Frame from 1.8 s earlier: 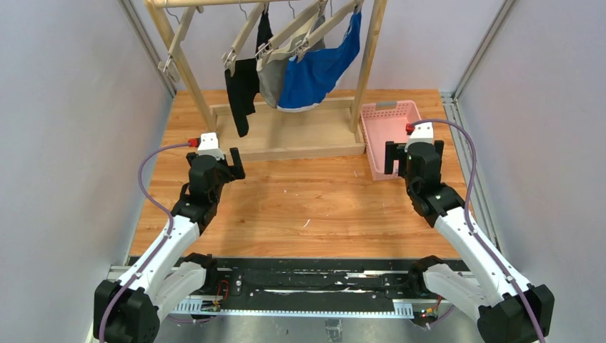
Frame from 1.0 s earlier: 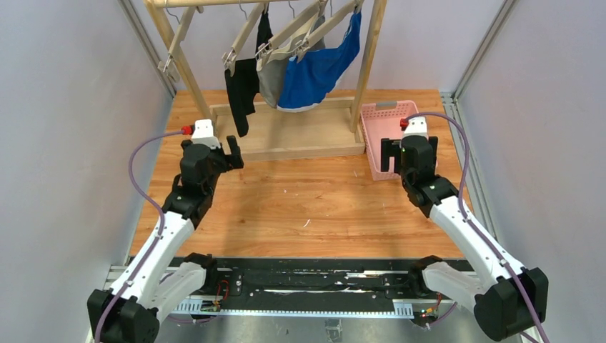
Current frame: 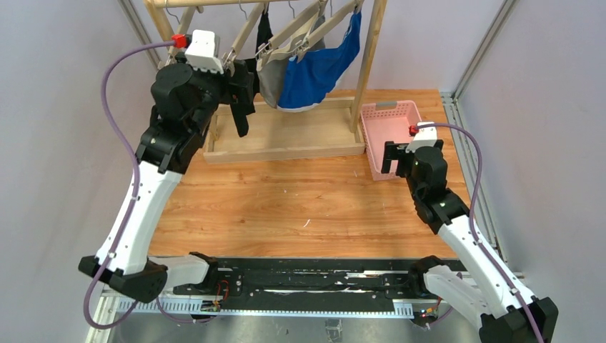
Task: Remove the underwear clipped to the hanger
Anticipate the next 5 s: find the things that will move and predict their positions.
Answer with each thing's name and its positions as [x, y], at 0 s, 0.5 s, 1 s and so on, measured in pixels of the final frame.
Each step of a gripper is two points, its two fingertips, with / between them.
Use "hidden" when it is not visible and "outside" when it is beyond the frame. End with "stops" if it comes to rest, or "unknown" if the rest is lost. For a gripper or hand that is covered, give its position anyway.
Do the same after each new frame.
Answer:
black underwear: [245, 81] [245, 81] [245, 81] [245, 81] [245, 81] [243, 79] [242, 75] [241, 72] [235, 70] [231, 84] [234, 143]
wooden clip hanger: [245, 34] [245, 34] [245, 34] [245, 34] [245, 34] [243, 32] [242, 31] [241, 29] [231, 29] [226, 41] [233, 105]
robot's left gripper: [217, 68]/[252, 73] [211, 54]/[248, 60] [178, 8]/[213, 10] [211, 28]/[234, 32] [227, 32]/[242, 35] [233, 35]/[240, 36] [234, 36]/[241, 37] [237, 35]/[238, 35] [227, 33]/[228, 33] [221, 47]/[222, 47] [222, 109]/[223, 109]
robot's right gripper: [387, 152]/[419, 151] [386, 152]/[418, 151] [382, 154]/[413, 151] [380, 154]/[411, 151] [377, 155]/[407, 151] [376, 156]/[406, 153] [376, 156]/[406, 153] [376, 159]/[406, 155] [376, 161]/[406, 158] [376, 160]/[406, 157] [370, 158]/[398, 155]

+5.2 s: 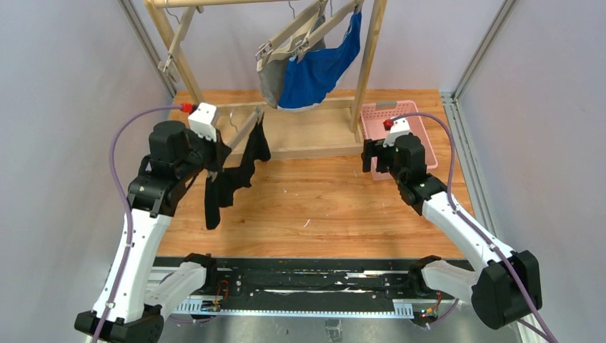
black underwear: [236, 172] [270, 191] [283, 201] [279, 209] [260, 217] [279, 215] [289, 205] [296, 201] [303, 203] [307, 201] [310, 197]
wooden clip hanger: [237, 138] [268, 162] [286, 171] [292, 171] [296, 168] [307, 151] [319, 141] [324, 133] [329, 131] [331, 128] [332, 123]
robot's left gripper: [230, 148]/[230, 148] [256, 175]/[256, 176] [275, 182]/[275, 182] [277, 180]/[277, 181] [278, 176]/[278, 176] [288, 161]/[288, 161] [299, 150]/[299, 150] [304, 144]/[304, 144] [309, 147]/[309, 148] [313, 142]/[313, 142] [312, 140]/[312, 140]
robot's right gripper: [363, 154]/[389, 149] [341, 159]/[361, 144] [334, 169]/[341, 140] [334, 161]/[334, 155] [333, 165]/[337, 140] [341, 168]/[354, 147] [341, 149]/[349, 126] [341, 135]/[347, 111] [338, 130]/[343, 108] [333, 122]/[334, 111] [331, 117]/[331, 115]

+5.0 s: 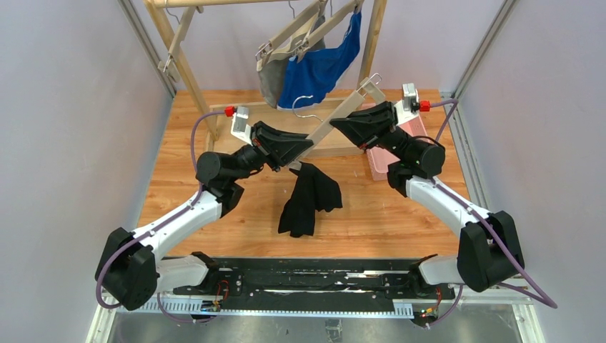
black underwear: [310, 197] [309, 194] [312, 194] [318, 216] stops
robot's left gripper: [312, 140]/[312, 140] [307, 139]/[311, 154] [298, 148]/[306, 164] [300, 155]/[305, 165] [299, 140]/[306, 156] [307, 141]/[312, 152] [312, 149]/[312, 151] [312, 151]/[312, 153] [303, 151]/[303, 153] stops
robot's right gripper: [331, 117]/[331, 115] [330, 120]/[330, 118] [335, 122]/[335, 119] [335, 121]/[335, 119] [334, 122]/[334, 120] [332, 123]/[332, 121] [331, 125]/[331, 123] [330, 130]/[331, 115] [327, 133]/[328, 114] stops

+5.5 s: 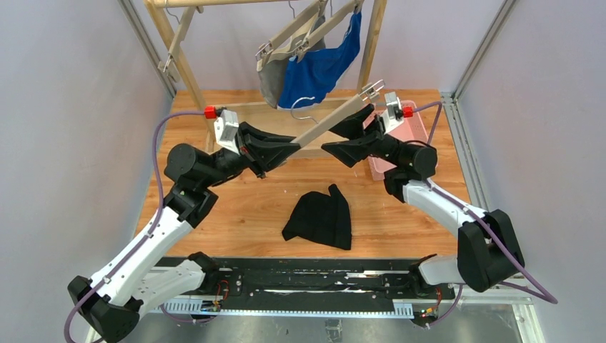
black underwear: [320, 218] [320, 218] [320, 218] [322, 217] [329, 193] [374, 154] [399, 140] [392, 144] [390, 147] stops
wooden clip hanger: [325, 125] [263, 121] [237, 143] [232, 140] [223, 112] [222, 74] [223, 57] [214, 44] [208, 37] [204, 31] [201, 29]
robot's left gripper: [299, 141]/[299, 143] [247, 134]/[249, 134] [223, 164]/[225, 165] [222, 159]/[224, 160] [218, 130]/[221, 130] [216, 89]/[218, 89] [217, 73]/[219, 73] [208, 63]/[211, 63] [202, 47]/[204, 47] [195, 37]/[197, 37] [201, 43]/[203, 43]
robot's right gripper: [323, 144]/[322, 125] [309, 179]/[318, 162] [323, 215]/[338, 200] [330, 213]/[337, 208] [337, 194]/[338, 193] [392, 145]/[394, 144] [420, 126]/[422, 126] [406, 132]/[408, 132] [385, 148]/[404, 146] [381, 151]/[400, 149] [379, 152]/[398, 149]

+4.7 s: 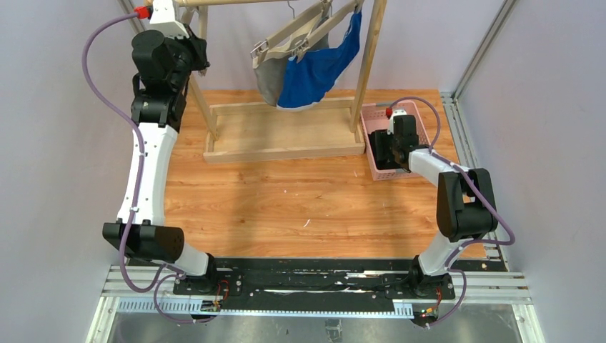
wooden clip hanger: [203, 28] [198, 31] [192, 33] [186, 35] [180, 36] [179, 36] [180, 36] [183, 37] [185, 38] [187, 38] [190, 38]
grey underwear: [286, 61] [286, 61] [286, 61] [286, 61] [286, 61] [286, 61] [288, 58] [290, 52] [294, 45] [293, 42] [289, 41]
wooden clip hanger: [290, 28] [290, 28] [290, 28] [290, 28] [290, 28] [290, 28] [291, 28] [292, 25] [292, 22] [288, 19] [280, 20]
robot's left gripper: [201, 40]/[203, 40] [194, 46]/[203, 45] [166, 35]/[195, 35] [205, 13]/[237, 24] [253, 13]/[274, 25] [276, 16]/[290, 26] [280, 22]/[286, 27] [279, 31]/[283, 35] [282, 33]/[282, 34] [281, 29]/[281, 29] [272, 29]/[273, 30]
robot's right gripper: [380, 152]/[399, 150] [379, 151]/[398, 148] [380, 151]/[399, 148] [380, 141]/[401, 137] [384, 142]/[406, 138] [376, 147]/[397, 142] [372, 150]/[392, 144] [370, 149]/[391, 143] [370, 152]/[390, 146] stops

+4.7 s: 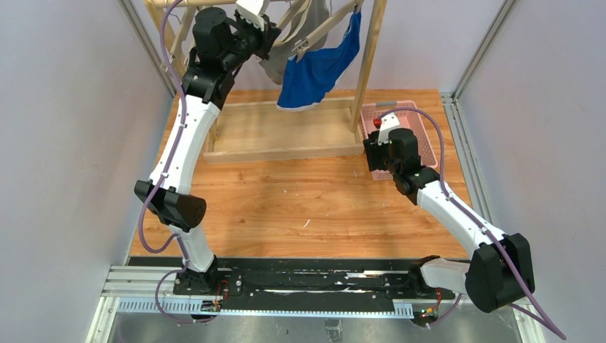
grey underwear: [293, 41] [287, 42] [271, 63] [250, 113] [248, 163] [276, 190] [294, 203] [273, 217] [274, 213] [287, 203] [293, 197]
wooden clip hanger: [286, 18] [277, 22] [270, 39] [252, 82] [249, 145] [273, 175] [288, 180] [293, 176] [300, 160] [309, 149] [315, 138]
robot's left gripper: [278, 28]/[279, 28] [270, 29]/[270, 29] [259, 53]/[259, 53] [240, 100]/[240, 101] [241, 158]/[241, 158] [260, 189]/[260, 189] [274, 186]/[274, 187] [277, 184]/[277, 184] [281, 170]/[281, 170] [292, 157]/[292, 157] [295, 150]/[295, 151]
robot's right gripper: [370, 154]/[391, 148] [370, 155]/[391, 148] [369, 155]/[390, 148] [365, 157]/[386, 149] [344, 153]/[362, 143] [332, 163]/[339, 144] [330, 171]/[328, 151] [330, 165]/[329, 157] [340, 151]/[351, 132] [345, 148]/[355, 140] [337, 137]/[340, 127]

